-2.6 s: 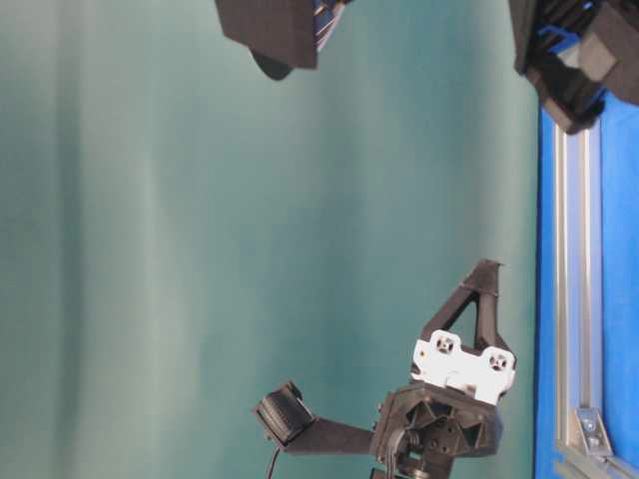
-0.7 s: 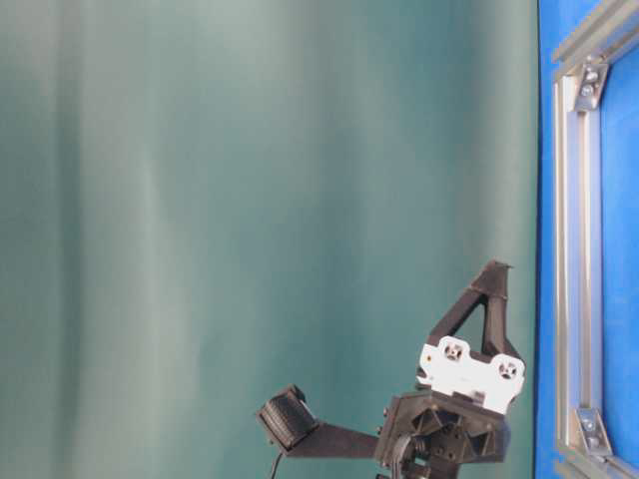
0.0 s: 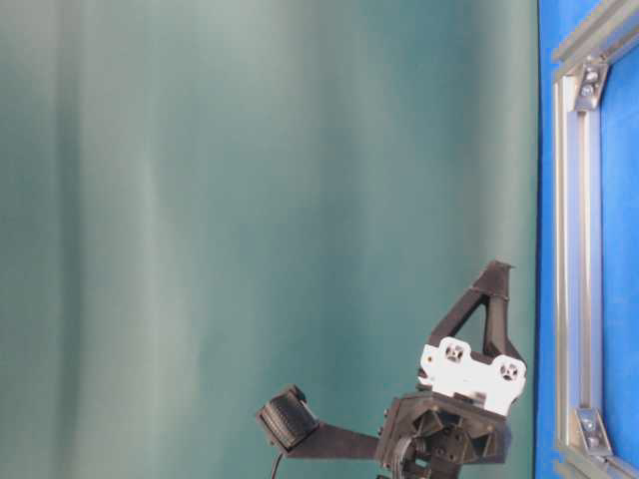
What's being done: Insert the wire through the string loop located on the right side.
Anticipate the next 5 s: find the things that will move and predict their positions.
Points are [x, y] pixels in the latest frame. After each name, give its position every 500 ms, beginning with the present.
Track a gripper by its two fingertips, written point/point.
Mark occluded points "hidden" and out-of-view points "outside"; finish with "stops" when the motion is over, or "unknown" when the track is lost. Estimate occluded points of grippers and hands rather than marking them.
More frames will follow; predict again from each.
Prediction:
left gripper: [506, 263]/[504, 263] [506, 263]/[504, 263] [506, 263]/[504, 263] [506, 263]/[504, 263] [507, 263]/[505, 263] [508, 262]/[506, 262] [508, 262]/[506, 262] [510, 261]/[507, 261] [536, 252]/[533, 252] outside outside

